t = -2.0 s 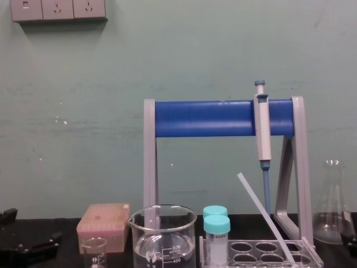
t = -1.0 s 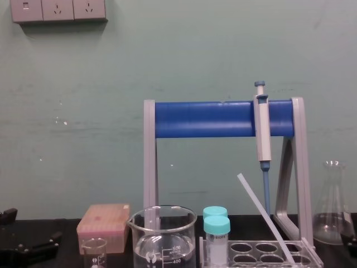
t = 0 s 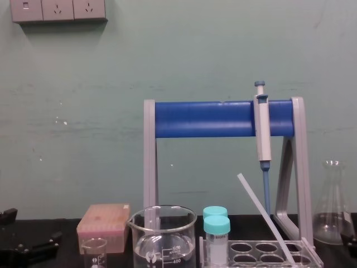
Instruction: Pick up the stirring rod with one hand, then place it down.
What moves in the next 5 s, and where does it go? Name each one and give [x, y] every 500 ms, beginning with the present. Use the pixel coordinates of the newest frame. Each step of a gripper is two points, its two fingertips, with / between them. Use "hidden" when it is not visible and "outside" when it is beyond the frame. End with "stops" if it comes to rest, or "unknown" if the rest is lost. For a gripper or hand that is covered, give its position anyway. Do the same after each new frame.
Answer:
white stirring rod: [271, 226] [271, 226] [271, 226] [271, 226] [271, 226] [271, 226] [271, 226] [271, 226] [272, 224] [273, 211] [283, 157]
right gripper: [343, 238]/[356, 214] [322, 217]/[345, 193] [302, 196]/[333, 171] [273, 196]/[304, 172] [239, 211]/[264, 189] [236, 217]/[261, 196] [238, 216]/[259, 197] [244, 210]/[256, 200] [250, 207]/[254, 203] [251, 191]/[256, 187] [261, 125]/[265, 122]

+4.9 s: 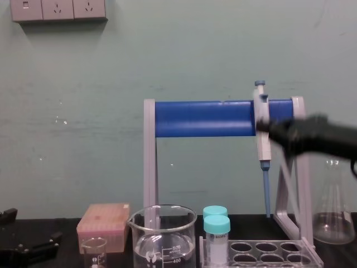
white stirring rod: [281, 159] [292, 153] [301, 149] [301, 149] [301, 149] [301, 149] [301, 149] [301, 149] [298, 150] [295, 152] [292, 154]
right gripper: [258, 127]/[262, 123] [273, 121]/[278, 117] [286, 116]/[291, 113] [285, 117]/[290, 114] [285, 116]/[290, 113] [285, 116]/[290, 113] [285, 116]/[290, 113] [285, 116]/[290, 113] [282, 117]/[287, 114] [279, 120]/[284, 116] [275, 122]/[280, 118]

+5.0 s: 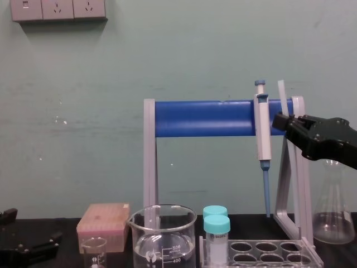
white stirring rod: [292, 154] [290, 173] [289, 192] [286, 199] [283, 207] [281, 215] [277, 219] [274, 223] [272, 225] stops
right gripper: [275, 122]/[280, 118] [272, 140]/[277, 137] [269, 158]/[274, 155] [267, 169]/[272, 165] [264, 180]/[270, 175] [262, 190]/[268, 185] [261, 182]/[274, 173] [259, 174]/[280, 160] [276, 148]/[304, 134] [319, 156]/[350, 144] [334, 194]/[356, 176]

